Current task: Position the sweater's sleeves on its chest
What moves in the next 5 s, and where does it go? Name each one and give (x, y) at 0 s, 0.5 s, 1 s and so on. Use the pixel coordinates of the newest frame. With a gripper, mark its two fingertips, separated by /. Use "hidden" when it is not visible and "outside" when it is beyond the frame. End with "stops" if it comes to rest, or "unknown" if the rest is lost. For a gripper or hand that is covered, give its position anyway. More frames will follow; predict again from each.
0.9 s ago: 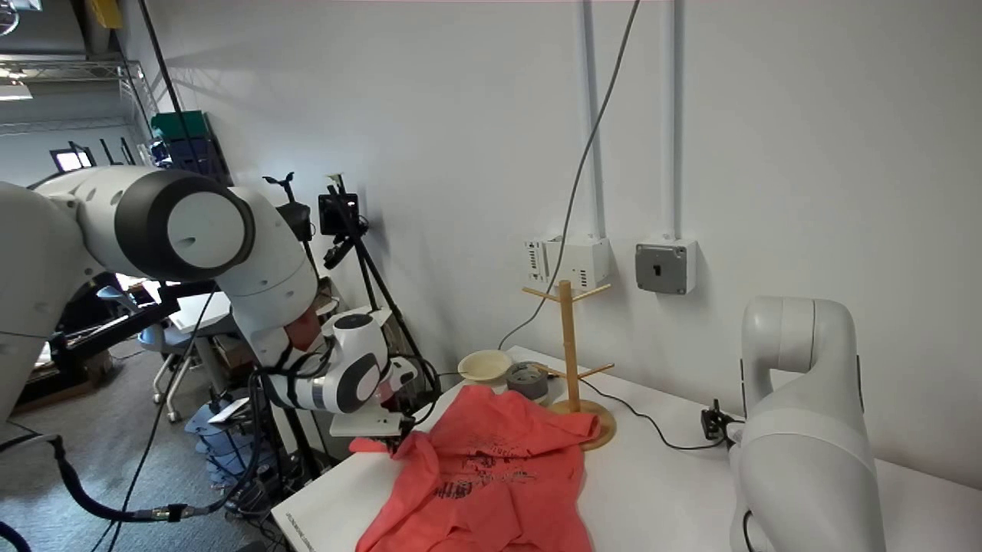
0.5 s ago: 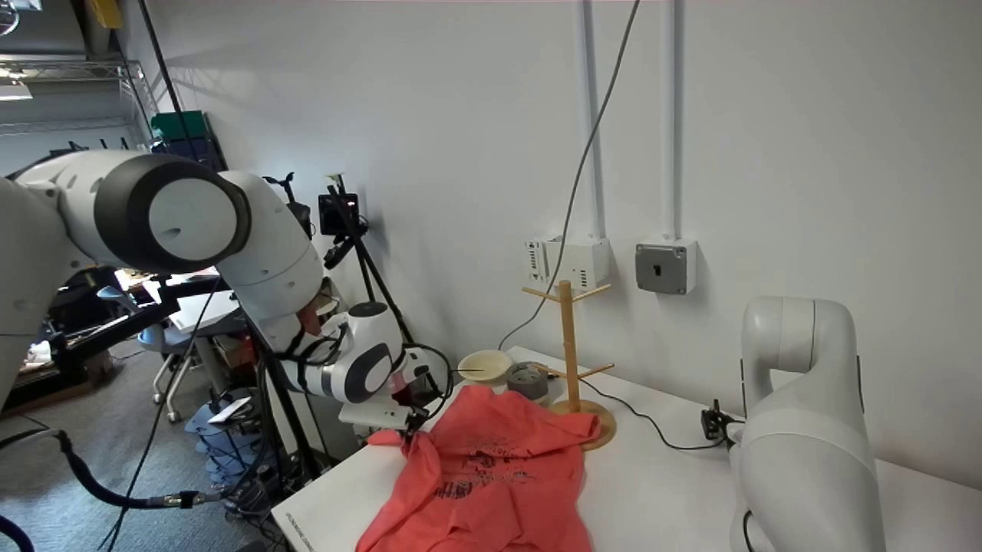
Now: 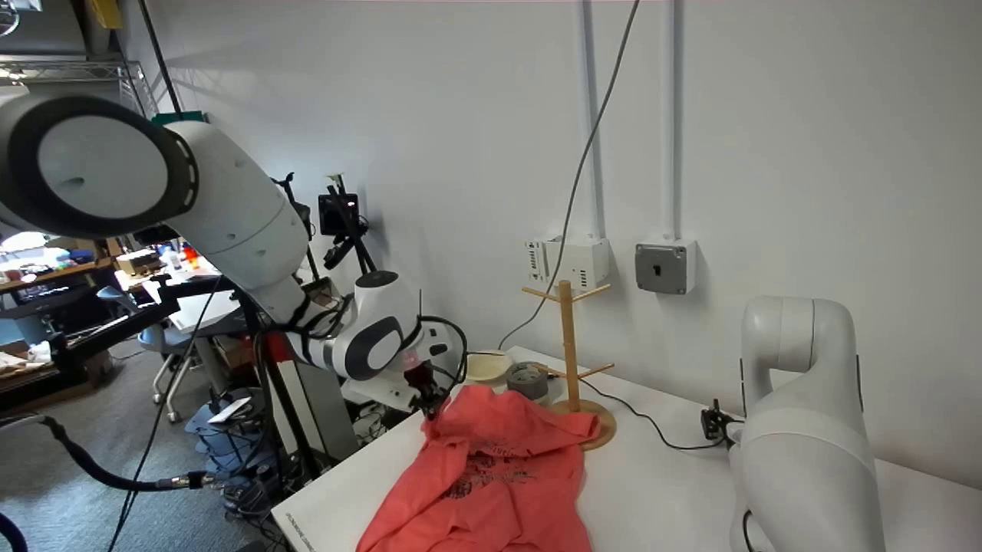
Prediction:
gripper: (432, 416)/(430, 415) (447, 421)/(445, 420) (464, 439)/(463, 437) (477, 447)/(472, 442) (480, 453)/(465, 439) (452, 431)/(430, 408) (430, 408)/(406, 385) (444, 398)/(416, 378) (442, 403)/(416, 382) (437, 382)/(408, 367) (430, 370)/(395, 364)

